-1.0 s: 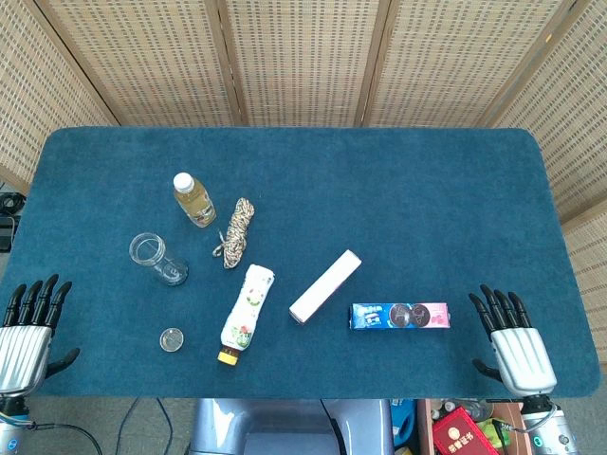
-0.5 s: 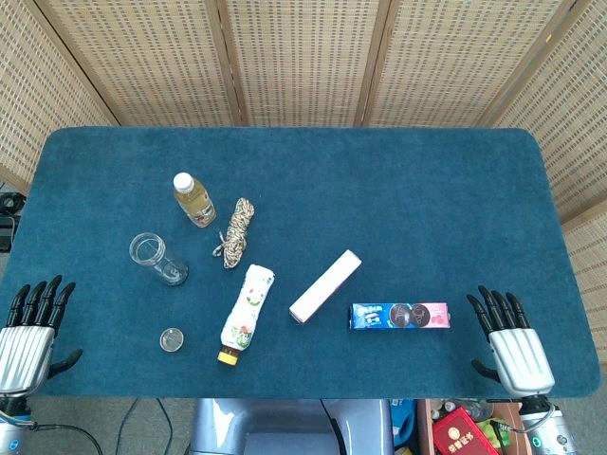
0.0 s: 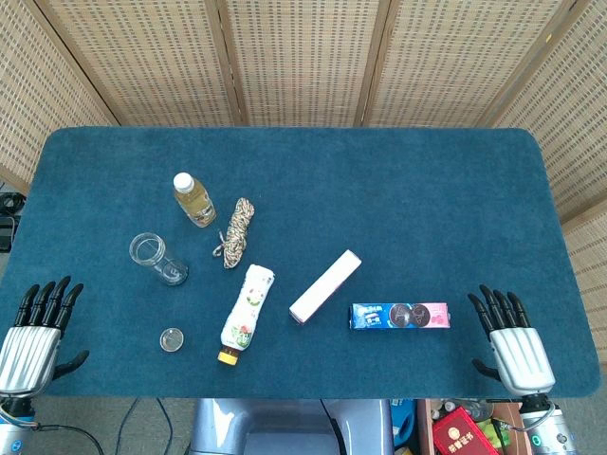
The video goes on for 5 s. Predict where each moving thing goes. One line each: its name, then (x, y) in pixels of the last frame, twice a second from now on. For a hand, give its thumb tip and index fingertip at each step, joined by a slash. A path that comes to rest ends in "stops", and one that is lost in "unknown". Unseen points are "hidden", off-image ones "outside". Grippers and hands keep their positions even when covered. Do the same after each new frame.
left robot hand: (87, 353)/(82, 285) (105, 358)/(116, 303) (119, 351)/(130, 321) (133, 344)/(142, 324) (146, 341)/(153, 326) (157, 341)/(163, 328) (163, 342)/(169, 331) (167, 341)/(172, 332) (170, 340)/(174, 332) (170, 340)/(173, 334) (169, 336)/(171, 329)
right robot hand: (473, 360)/(469, 295) (474, 360)/(470, 294) (476, 359)/(473, 293) (477, 358)/(476, 292) (478, 357)/(476, 291) stops

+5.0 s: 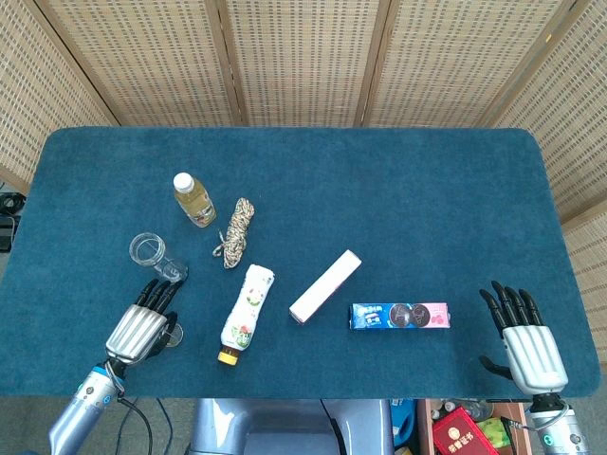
small round metal tea strainer: (171, 335) (163, 318) (145, 279) (130, 252) (129, 246) (135, 247) (142, 246) (143, 246) (143, 246) (147, 250) (147, 250)
left robot hand: (169, 336)/(171, 329) (160, 319)/(162, 313) (141, 279)/(143, 272) (125, 251)/(127, 244) (125, 245)/(127, 238) (131, 245)/(133, 239) (137, 245)/(138, 238) (138, 245)/(139, 239) (136, 246)/(137, 240) (136, 244)/(140, 228) (134, 249)/(141, 200)

